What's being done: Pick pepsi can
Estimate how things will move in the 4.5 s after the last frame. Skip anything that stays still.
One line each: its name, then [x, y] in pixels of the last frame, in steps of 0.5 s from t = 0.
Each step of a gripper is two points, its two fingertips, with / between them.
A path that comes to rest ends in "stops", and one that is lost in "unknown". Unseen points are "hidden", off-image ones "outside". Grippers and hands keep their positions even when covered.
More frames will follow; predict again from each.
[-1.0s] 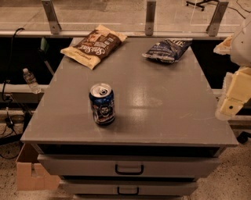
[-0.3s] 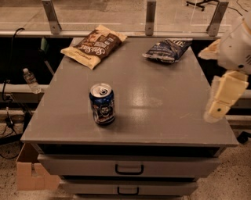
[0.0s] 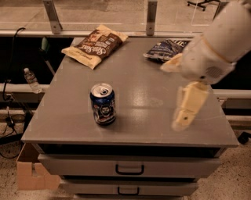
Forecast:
blue Pepsi can: [103, 104] [101, 105] [98, 106] [96, 107] [94, 107] [93, 107] [93, 107] [92, 106] [92, 104] [96, 92]
robot gripper: [177, 128]/[162, 68] [139, 136]/[121, 79] [111, 141]/[93, 86] [107, 134]/[93, 83] [104, 128]/[93, 81] [98, 122]/[92, 81] [89, 118]/[89, 87] [82, 114]/[87, 90] [80, 108]/[85, 88] [84, 96]/[90, 76]

